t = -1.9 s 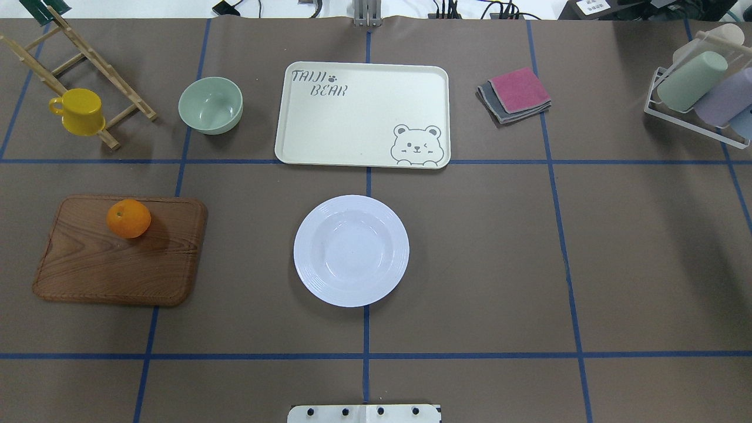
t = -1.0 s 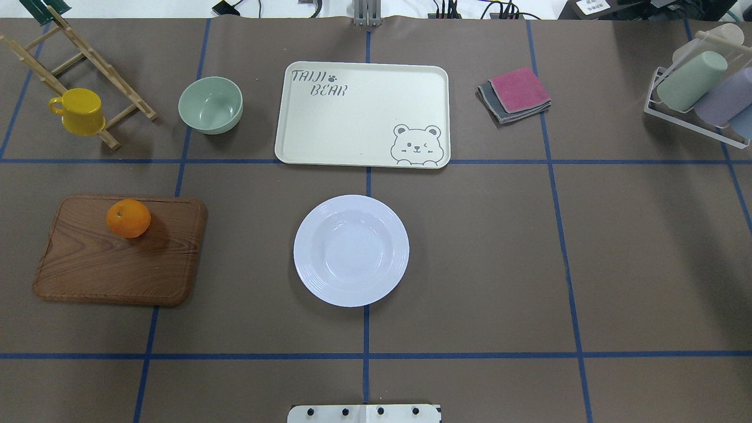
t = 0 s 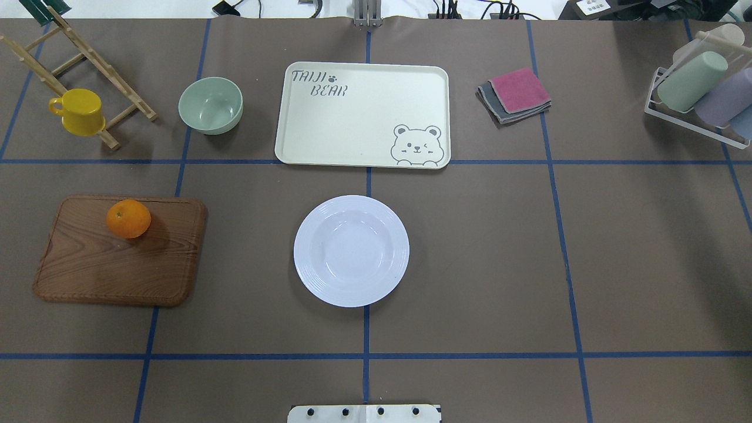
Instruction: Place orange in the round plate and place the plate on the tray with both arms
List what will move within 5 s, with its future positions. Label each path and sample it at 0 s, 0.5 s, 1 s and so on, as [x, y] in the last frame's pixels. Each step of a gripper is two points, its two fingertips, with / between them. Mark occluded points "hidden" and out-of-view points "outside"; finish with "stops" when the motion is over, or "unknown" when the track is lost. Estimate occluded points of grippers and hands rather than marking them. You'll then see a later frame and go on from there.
orange: [129, 219] [129, 219] [129, 219] [129, 219] [141, 218] [153, 218] [193, 222] [306, 238] [352, 246] stops
robot's left gripper: outside [55, 201]/[94, 219] [93, 215]/[132, 232] [108, 215]/[146, 231] [114, 215]/[151, 231] [131, 220]/[161, 232] [235, 234]/[269, 239] [324, 244]/[360, 248] [338, 248]/[373, 253] [333, 246]/[376, 254] [309, 225]/[354, 233]
robot's right gripper: outside outside outside outside outside outside outside outside outside outside [679, 188]/[707, 172]

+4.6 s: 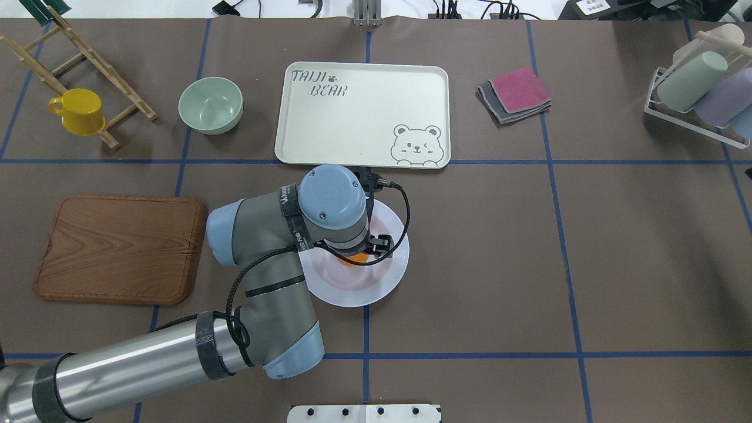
orange: [351, 247] [351, 247] [351, 247] [351, 247] [351, 247] [351, 247] [351, 247] [350, 246] [340, 243] [337, 228] [330, 189]
round white plate: [351, 250] [351, 250] [351, 250] [351, 250] [351, 250] [351, 250] [351, 250] [350, 249] [340, 248] [337, 243] [338, 203]
robot's left gripper: [334, 245]/[377, 253] [286, 215]/[331, 223] [211, 162]/[256, 170] [168, 143]/[212, 154] [122, 135]/[165, 151] stops
robot's right gripper: [746, 178]/outside [647, 197]/[677, 183] [523, 227]/[558, 225] [450, 234]/[479, 251] [418, 251]/[435, 276] [407, 241]/[420, 268] [396, 228]/[409, 256] [395, 228]/[406, 251] [392, 243]/[397, 251] [391, 244]/[392, 245] [396, 208]/[396, 209]

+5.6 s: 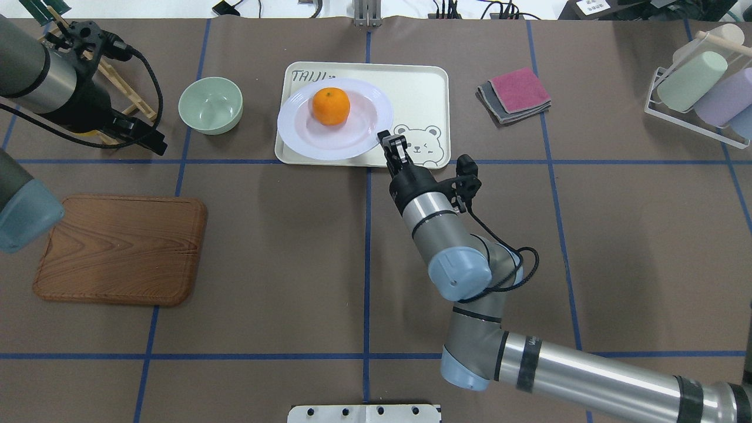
orange: [330, 106] [341, 101] [351, 96] [358, 94] stops
round white plate: [335, 119] [343, 114] [352, 108] [359, 105] stops
robot's left gripper: [120, 134]/[163, 150] [120, 134]/[163, 150] [120, 133]/[164, 149] [120, 133]/[163, 149] [120, 133]/[163, 149] [116, 134]/[159, 150] [101, 134]/[144, 152] [51, 127]/[92, 152] outside outside outside
robot's right gripper: [385, 133]/[385, 135] [397, 111]/[398, 113] [393, 122]/[393, 124] [395, 115]/[397, 138] [411, 132]/[417, 167] [416, 154]/[443, 182] [471, 145]/[508, 157] [643, 156]/[679, 146] outside outside outside

